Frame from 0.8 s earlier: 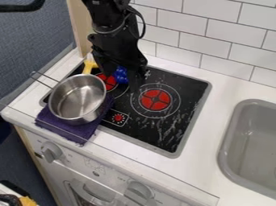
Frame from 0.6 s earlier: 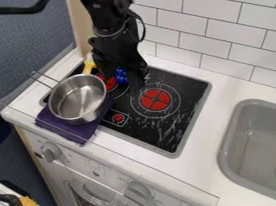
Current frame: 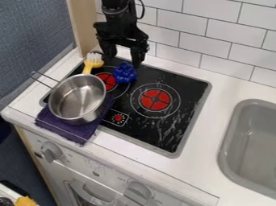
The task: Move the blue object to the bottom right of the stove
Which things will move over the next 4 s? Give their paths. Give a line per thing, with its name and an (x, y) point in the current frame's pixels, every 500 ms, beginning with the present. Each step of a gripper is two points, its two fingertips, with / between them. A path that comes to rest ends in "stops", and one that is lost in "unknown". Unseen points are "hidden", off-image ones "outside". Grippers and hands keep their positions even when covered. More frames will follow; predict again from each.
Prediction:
blue toy grapes: (125, 73) (125, 73) (127, 74) (129, 69) (134, 52) (158, 87) (164, 113) (167, 129) (167, 136)
black robot gripper: (110, 58)/(137, 66) (115, 66)/(139, 73) (118, 73)/(139, 81) (120, 69)/(141, 76) (125, 52)/(147, 61) (149, 86)/(171, 98) (156, 111)/(177, 125) (158, 125)/(180, 141) (156, 128)/(180, 146)

